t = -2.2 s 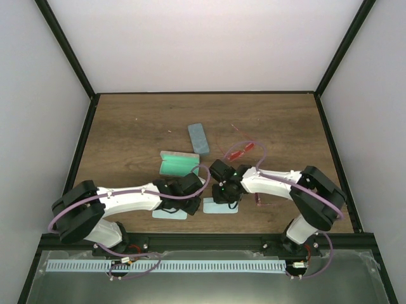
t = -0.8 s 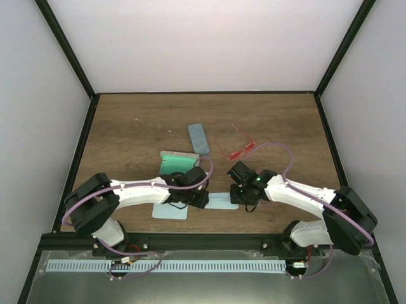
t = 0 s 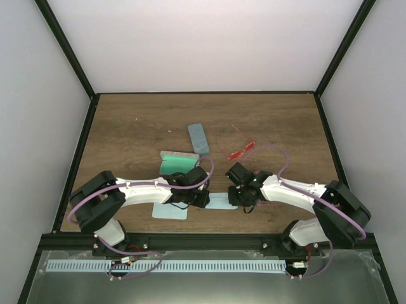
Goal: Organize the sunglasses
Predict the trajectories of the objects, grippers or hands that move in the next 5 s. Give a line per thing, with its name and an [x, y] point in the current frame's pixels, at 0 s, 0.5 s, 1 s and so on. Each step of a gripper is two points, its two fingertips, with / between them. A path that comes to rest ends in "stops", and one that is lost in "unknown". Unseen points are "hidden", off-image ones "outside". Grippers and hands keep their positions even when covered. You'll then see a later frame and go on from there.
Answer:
folded light blue cloth: [221, 201] [220, 201] [217, 195] [206, 184] [194, 175] [184, 171] [183, 171] [182, 168] stops
left gripper: [207, 203]/[208, 200] [207, 203]/[207, 200] [209, 196]/[209, 193] [198, 184]/[198, 182] [187, 175]/[187, 172] [177, 170]/[177, 167] [176, 169]/[176, 167] [176, 166]/[177, 164] stops
right gripper: [230, 203]/[230, 199] [230, 202]/[230, 199] [224, 195]/[224, 192] [213, 184]/[213, 181] [200, 173]/[200, 171] [192, 169]/[192, 167] [190, 169]/[190, 167] [189, 167]/[189, 165] stops

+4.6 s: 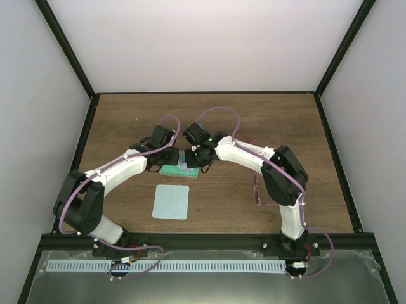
left gripper: [176, 161]/[177, 159] [175, 165]/[176, 162] [174, 168]/[175, 166] [173, 172]/[174, 168] [172, 173]/[173, 166] [173, 166]/[173, 159] [175, 163]/[175, 155] [177, 169]/[177, 161] [185, 171]/[185, 163] [207, 169]/[207, 159] [227, 167]/[228, 156]
right gripper: [188, 164]/[188, 161] [187, 167]/[187, 164] [187, 170]/[187, 167] [187, 171]/[187, 168] [187, 171]/[187, 168] [187, 171]/[186, 165] [188, 168]/[187, 160] [201, 174]/[200, 165] [220, 177]/[219, 168] [246, 189]/[243, 179] [269, 202]/[264, 192]

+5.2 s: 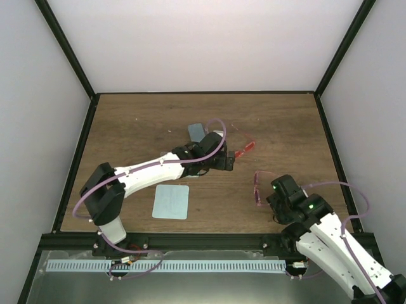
left gripper: [232, 168]/[233, 157] [236, 169]/[237, 158] [236, 170]/[238, 159] [239, 169]/[241, 159] [241, 171]/[243, 161] [243, 175]/[245, 165] [246, 186]/[249, 178] [253, 189]/[255, 183] [258, 188]/[259, 183] stops
right gripper: [273, 211]/[268, 200] [270, 208]/[265, 197] [274, 204]/[268, 193] [273, 202]/[266, 192] [271, 204]/[265, 194] [270, 203]/[265, 193] [269, 203]/[264, 193] [268, 203]/[264, 194] [266, 203]/[263, 194] [264, 197]/[261, 190] [261, 189]/[260, 182]

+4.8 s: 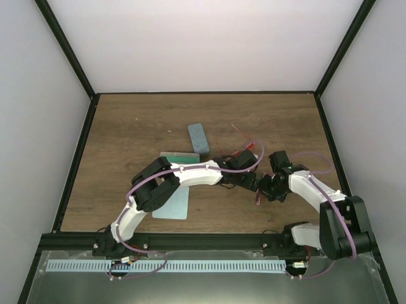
left gripper: [258, 188]/[260, 184] [254, 189]/[256, 185] [250, 191]/[253, 185] [246, 193]/[250, 185] [244, 194]/[248, 186] [246, 198]/[250, 190] [250, 202]/[254, 195] [253, 206]/[257, 199] [256, 208]/[260, 200] stops
right gripper: [262, 193]/[261, 186] [261, 185]/[260, 178] [263, 177]/[262, 170] [266, 170]/[264, 163] [277, 174]/[274, 167] [279, 179]/[275, 171] [278, 182]/[275, 174] [277, 184]/[274, 176] [276, 185]/[273, 178] [278, 180]/[275, 172] [284, 167]/[280, 159]

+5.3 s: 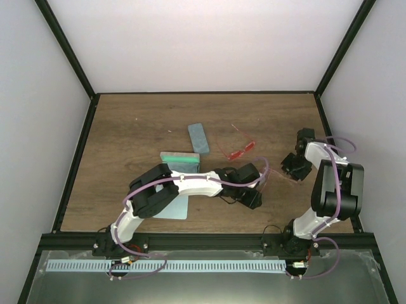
pink sunglasses: [264, 183] [268, 186] [268, 184] [267, 179] [267, 177] [266, 176] [265, 174] stops
left gripper: [257, 205]/[261, 198] [259, 202]/[261, 197] [258, 197]/[260, 192] [258, 187]/[260, 183] [259, 185]/[262, 180] [257, 183]/[260, 179] [256, 182]/[259, 177] stops
right gripper: [285, 173]/[282, 165] [284, 180]/[280, 172] [286, 175]/[281, 167] [286, 174]/[281, 167] [285, 175]/[280, 167] [285, 177]/[280, 169] [283, 181]/[277, 174] [282, 181]/[276, 175] [283, 177]/[277, 171] [280, 178]/[275, 173] [280, 180]/[276, 174]

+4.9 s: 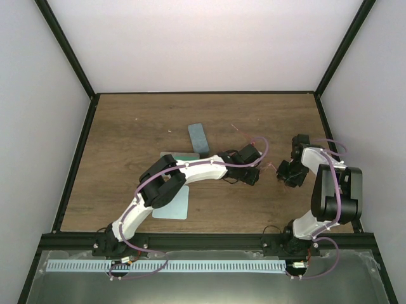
pink sunglasses: [264, 174] [262, 173] [260, 175] [258, 176] [257, 177] [256, 176] [261, 175] [274, 172] [277, 177] [272, 177] [269, 177]
left gripper: [254, 181]/[257, 176] [255, 182]/[258, 177] [258, 189]/[261, 182] [254, 195]/[258, 186] [241, 184]/[245, 174] [229, 183]/[231, 172] [224, 184]/[226, 173] [223, 183]/[225, 172] [220, 184]/[222, 173] stops
right gripper: [280, 181]/[277, 174] [274, 180]/[270, 172] [266, 178]/[262, 169] [266, 171]/[263, 162] [261, 170]/[255, 163] [258, 172]/[253, 168] [262, 172]/[259, 171] [275, 170]/[271, 169] [277, 173]/[273, 173] [274, 173]/[270, 172] [272, 173]/[266, 172]

